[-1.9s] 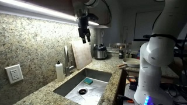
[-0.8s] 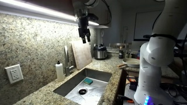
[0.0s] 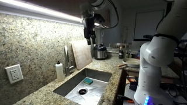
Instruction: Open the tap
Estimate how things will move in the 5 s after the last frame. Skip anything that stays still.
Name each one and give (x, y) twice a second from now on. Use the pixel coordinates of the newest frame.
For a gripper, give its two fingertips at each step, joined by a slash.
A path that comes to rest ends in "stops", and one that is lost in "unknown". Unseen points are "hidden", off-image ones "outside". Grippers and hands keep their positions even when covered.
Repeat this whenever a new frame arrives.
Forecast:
gripper: (94, 44)/(90, 45) (103, 54)/(96, 56) (102, 57)/(94, 58) (97, 59)/(91, 60) (93, 60)/(87, 61) (88, 58)/(82, 59) (81, 55)/(75, 56) (82, 57)/(76, 57) (84, 59)/(78, 60) (81, 58)/(76, 59) (79, 59)/(74, 60)

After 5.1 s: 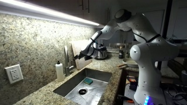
gripper: (79, 59)/(74, 60) (77, 59)/(73, 61) (76, 60)/(72, 61) (74, 60)/(70, 61) (75, 62)/(70, 63) (73, 61)/(69, 62) (70, 60)/(66, 61) stops

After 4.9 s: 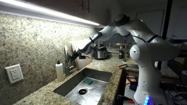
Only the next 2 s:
gripper: (71, 62)/(66, 62) (72, 62)/(68, 63) (74, 60)/(71, 62) stops

